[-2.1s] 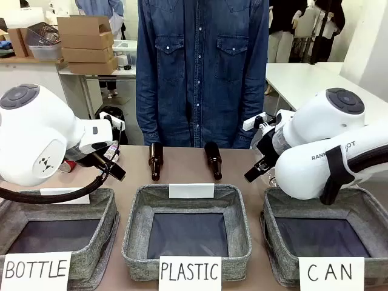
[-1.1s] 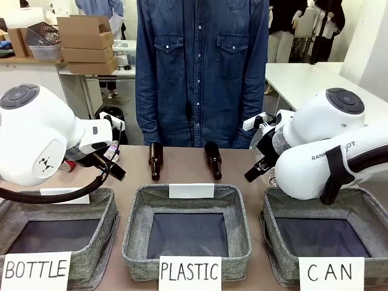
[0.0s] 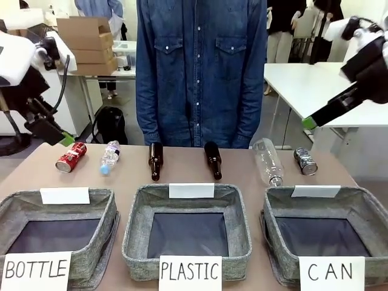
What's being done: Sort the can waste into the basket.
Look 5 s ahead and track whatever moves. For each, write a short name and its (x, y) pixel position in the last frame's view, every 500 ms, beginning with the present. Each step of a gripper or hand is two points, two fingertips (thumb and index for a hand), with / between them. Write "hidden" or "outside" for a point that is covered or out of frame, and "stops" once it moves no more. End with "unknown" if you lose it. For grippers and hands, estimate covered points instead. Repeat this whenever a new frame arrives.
brown glass bottle: (213, 159) (213, 159) (213, 159) (213, 159) (213, 159) (213, 159) (199, 106) (196, 33) (196, 33) (189, 30) (142, 69)
hand on the left: outside outside outside outside outside outside outside (173, 143)/(166, 147) (180, 48)/(190, 69) (183, 29)/(196, 41) (151, 64)/(141, 82)
hand on the right: outside outside outside (219, 146)/(226, 152) (213, 150)/(219, 156) (204, 156)/(208, 162) (199, 89)/(204, 108) (209, 30)/(205, 27) (211, 32)/(205, 28) (212, 47)/(205, 44) (206, 109)/(196, 119)
robot's left gripper: (66, 141)/(52, 113) (55, 158)/(53, 147) (36, 97)/(45, 121) (40, 74)/(48, 103) (34, 73)/(44, 104) stops
robot's right gripper: (331, 108)/(306, 123) (314, 133)/(301, 128) (337, 131)/(338, 96) (356, 118)/(360, 81) (350, 125)/(352, 89) (353, 137)/(332, 118) (378, 139)/(351, 125) (365, 136)/(336, 131) (333, 149)/(309, 147) (317, 160)/(295, 158) (316, 162)/(293, 159)

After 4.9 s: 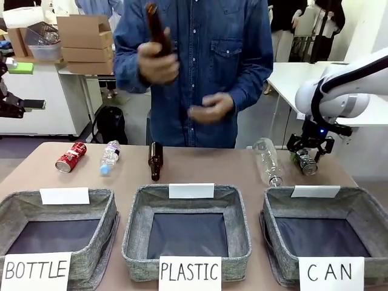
black Pepsi can: (306, 161) (306, 161) (305, 162) (306, 161) (313, 151) (355, 138) (364, 162) (364, 179) (322, 212) (305, 225) (305, 224)
brown glass bottle: (159, 35) (75, 205) (56, 233) stops
brown glass bottle: (156, 160) (156, 160) (156, 160) (156, 160) (156, 160) (156, 160) (156, 160) (156, 160) (156, 160) (163, 129) (176, 78)
hand on the left: (168, 31)/(161, 48) (85, 199)/(62, 217) (69, 229)/(53, 251) (135, 115)/(132, 127) (147, 149)/(142, 155) outside outside outside (166, 158)/(158, 159) (168, 129)/(164, 130) (172, 81)/(173, 80)
hand on the right: (204, 101)/(189, 111) (215, 144)/(222, 149) (227, 147)/(232, 151) (224, 149)/(229, 154) (216, 149)/(221, 154) (213, 147)/(218, 154) (217, 148)/(223, 154) (221, 149)/(226, 155) outside outside outside
robot's left gripper: (35, 72)/(45, 103) outside outside outside outside (60, 121)/(66, 149) stops
robot's right gripper: (316, 162)/(293, 159) (314, 163)/(296, 161) (309, 164)/(298, 163) (310, 163)/(301, 162) (317, 154)/(307, 152) (360, 137)/(349, 136) (368, 169)/(369, 173) (370, 173)/(387, 182) (366, 172)/outside (358, 166)/outside (359, 148)/(366, 134)

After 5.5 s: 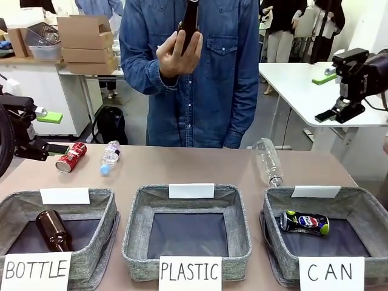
brown glass bottle: (189, 27) (172, 49) (80, 186) (28, 232) (24, 233) stops
large clear plastic bottle: (268, 162) (268, 162) (268, 162) (268, 162) (268, 162) (268, 162) (268, 162) (268, 162) (268, 162) (268, 162) (244, 132)
hand on the left: (175, 33)/(182, 31) (159, 49)/(163, 50) (89, 171)/(82, 181) (40, 222)/(25, 242) (44, 210)/(25, 225) (161, 122)/(161, 129) (151, 146)/(147, 153) outside outside outside outside
hand on the right: outside outside (222, 148)/(229, 154) (222, 147)/(227, 153) (219, 148)/(225, 154) outside (222, 148)/(227, 155) (217, 148)/(223, 154) (217, 148)/(223, 154) (236, 134)/(245, 148) (235, 104)/(242, 121)
robot's left gripper: (60, 121)/(67, 149) (60, 121)/(67, 149) (50, 123)/(55, 151) outside outside outside (69, 122)/(53, 133) (72, 121)/(56, 133) (60, 137)/(39, 137) (66, 144)/(46, 144) (70, 155)/(51, 152)
robot's right gripper: (317, 119)/(314, 84) (320, 126)/(315, 93) stops

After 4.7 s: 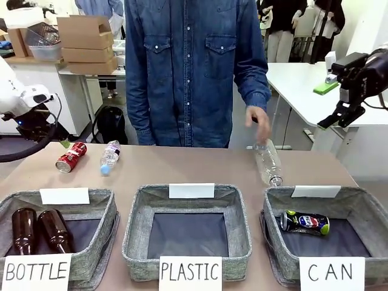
red soda can: (72, 157) (70, 157) (69, 156) (67, 155) (66, 155) (42, 134) (22, 151) (16, 162) (59, 146) (169, 147) (306, 169)
large clear plastic bottle: (268, 162) (228, 112) (189, 61) (187, 21) (184, 49) (177, 213) (180, 229) (183, 234) stops
hand on the right: (248, 126)/(259, 143) (226, 89)/(231, 107) (204, 53)/(203, 70) (206, 27)/(202, 33) (204, 44)/(204, 61) (179, 180)/(192, 198) (178, 204)/(180, 219) (184, 201)/(182, 216) (199, 157)/(201, 167) (210, 138)/(215, 144) (216, 147)/(221, 152)
robot's left gripper: (66, 147)/(45, 146) (73, 156)/(54, 153) (72, 160)/(66, 159) (69, 159)/(69, 159) (72, 159)/(65, 158) (52, 140)/(46, 138) (17, 176)/(20, 166) (16, 177)/(20, 167) (28, 171)/(32, 161) (175, 153)/(179, 139) (307, 182)/(311, 168)
robot's right gripper: (321, 126)/(316, 93) (321, 126)/(316, 93) (321, 126)/(316, 93) (321, 126)/(316, 93) (321, 126)/(316, 93) (321, 126)/(316, 93) (321, 126)/(316, 93) (321, 126)/(316, 93) (321, 125)/(317, 93) outside outside

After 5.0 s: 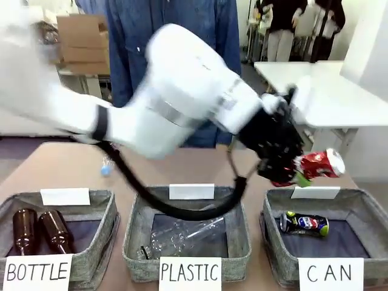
red soda can: (306, 169) (332, 189) (343, 185) (332, 228) (335, 233) stops
large clear plastic bottle: (184, 233) (184, 233) (184, 233) (184, 233) (184, 233) (184, 233) (184, 233) (184, 233) (185, 233) (189, 232) (192, 231)
small water bottle with blue cap: (110, 158) (110, 158) (110, 158) (135, 146) (180, 102) (189, 75) (179, 108) (169, 140) (157, 182) (151, 224) (153, 234)
hand on the left: outside (146, 145)/(139, 152) (125, 144)/(109, 144) (143, 142)/(128, 150) (177, 94)/(175, 113) (182, 70)/(187, 83) (178, 97)/(172, 116) (174, 124)/(157, 148) (171, 163)/(152, 185) (171, 194)/(158, 210) (173, 190)/(157, 207)
robot's left gripper: (307, 182)/(311, 168) (332, 198)/(335, 187) (341, 200)/(346, 178) (340, 202)/(347, 179) (329, 208)/(339, 184) (278, 207)/(300, 187) (138, 149)/(150, 132) (40, 114)/(45, 124) outside/(11, 106) outside/(7, 103) outside/(6, 105)
robot's right gripper: outside outside outside outside outside outside outside outside (334, 107)/(340, 56) (337, 110)/(341, 59) (337, 110)/(341, 60)

